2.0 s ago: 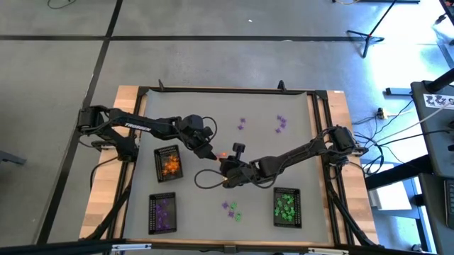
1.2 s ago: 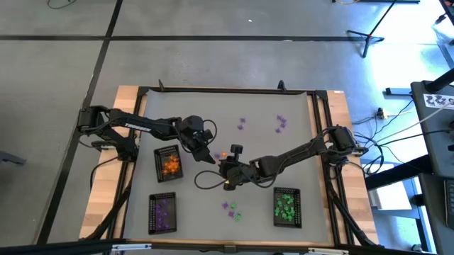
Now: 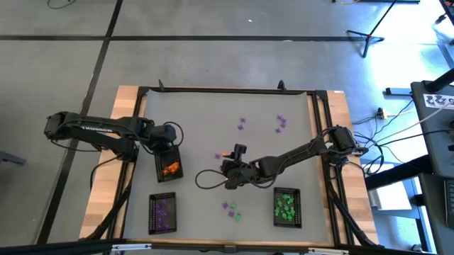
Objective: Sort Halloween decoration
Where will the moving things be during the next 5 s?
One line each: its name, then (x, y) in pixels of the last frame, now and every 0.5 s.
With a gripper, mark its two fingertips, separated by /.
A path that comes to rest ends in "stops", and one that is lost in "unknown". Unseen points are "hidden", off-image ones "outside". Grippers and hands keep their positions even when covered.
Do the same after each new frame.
robot's left gripper: (171, 158)/(172, 158) (171, 157)/(172, 158) (176, 157)/(177, 158) (178, 157)/(178, 158) (180, 156)/(181, 157) (183, 154)/(184, 156) (183, 154)/(184, 155) (186, 153)/(187, 154) (201, 151)/(201, 152) (216, 158)/(216, 159) (218, 155)/(218, 156)
robot's right gripper: (221, 165)/(224, 156) (222, 163)/(225, 154) (226, 160)/(228, 152) (226, 159)/(226, 156) (227, 157)/(227, 157) (227, 158)/(227, 155) (226, 156)/(227, 154) (228, 157)/(228, 157) (224, 157)/(224, 157) (221, 159)/(221, 159) (223, 161)/(223, 161)

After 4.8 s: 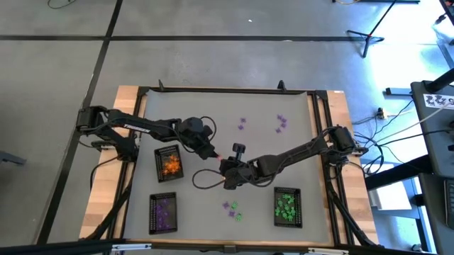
robot's left gripper: (217, 156)/(218, 157) (218, 157)/(218, 158) (218, 158)/(218, 158) (217, 159)/(218, 159) (217, 159)/(218, 160) (217, 158)/(217, 158) (216, 159)/(217, 159) (215, 165)/(216, 165) (215, 165)/(216, 165) (210, 171)/(210, 171) (213, 160)/(217, 163)

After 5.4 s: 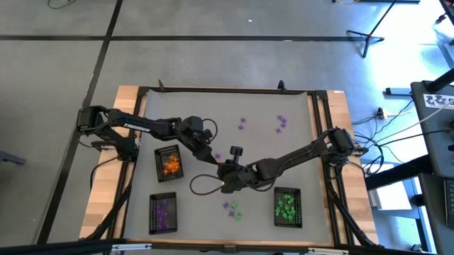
small orange pumpkin decoration: hidden hidden hidden hidden (225, 174) (225, 174) (224, 174) (224, 169) (222, 166) (218, 165) hidden
robot's right gripper: (219, 164)/(219, 164) (216, 164)/(216, 164) (216, 162)/(216, 162) (217, 163)/(217, 163) (227, 176)/(227, 175) (227, 179)/(228, 174) (227, 175)/(227, 174) (226, 172)/(226, 172) (226, 168)/(226, 168) (218, 165)/(218, 165) (218, 162)/(218, 162)

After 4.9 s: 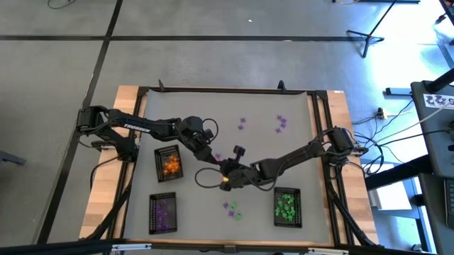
robot's left gripper: (215, 162)/(217, 164) (216, 160)/(218, 162) (217, 161)/(218, 162) (217, 162)/(217, 162) (213, 163)/(213, 163) (196, 165)/(196, 165) (188, 154)/(188, 154) (166, 162)/(166, 162) (172, 163)/(172, 163) (174, 156)/(175, 157) (168, 164)/(171, 166)

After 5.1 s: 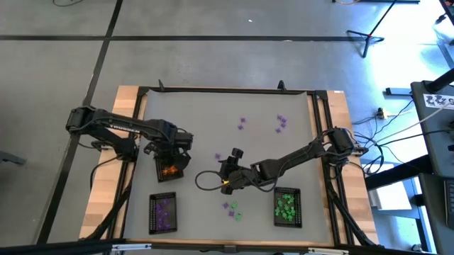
robot's left gripper: (166, 167)/(169, 168) (165, 168)/(168, 170) (165, 168)/(168, 170) (170, 144)/(173, 146) (188, 145)/(189, 148) (194, 147)/(196, 150) (198, 160)/(199, 163) (207, 167)/(208, 171) stops
robot's right gripper: (215, 171)/(218, 161) (216, 171)/(219, 161) (216, 171)/(219, 162) (218, 171)/(221, 162) (221, 172)/(223, 163) (222, 172)/(225, 163) (225, 184)/(226, 175) (227, 187)/(228, 181) (227, 181)/(227, 181) (227, 179)/(227, 178) (222, 186)/(223, 179)

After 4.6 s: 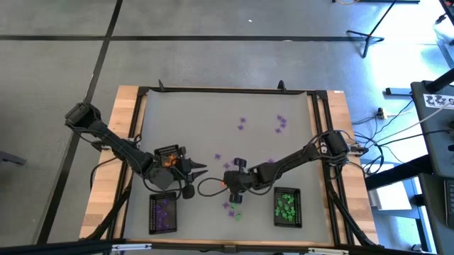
small orange pumpkin decoration: (223, 183) hidden hidden hidden hidden (178, 168) (172, 168) stops
robot's left gripper: (207, 167)/(208, 171) (207, 167)/(208, 171) (207, 167)/(208, 171) (193, 160)/(194, 164) (183, 157)/(183, 161) (180, 156)/(180, 159) (179, 154)/(179, 158) (179, 155)/(179, 159) (177, 169)/(176, 173) (170, 187)/(169, 190) (169, 204)/(168, 207)
robot's right gripper: (226, 180)/(227, 179) (223, 186)/(224, 179) (223, 183)/(223, 181) (215, 181)/(215, 181) (192, 174)/(192, 174) (182, 168)/(182, 168) (175, 171)/(176, 168) (188, 170)/(189, 160) (203, 195)/(202, 188) (200, 204)/(199, 197) (204, 202)/(204, 195)

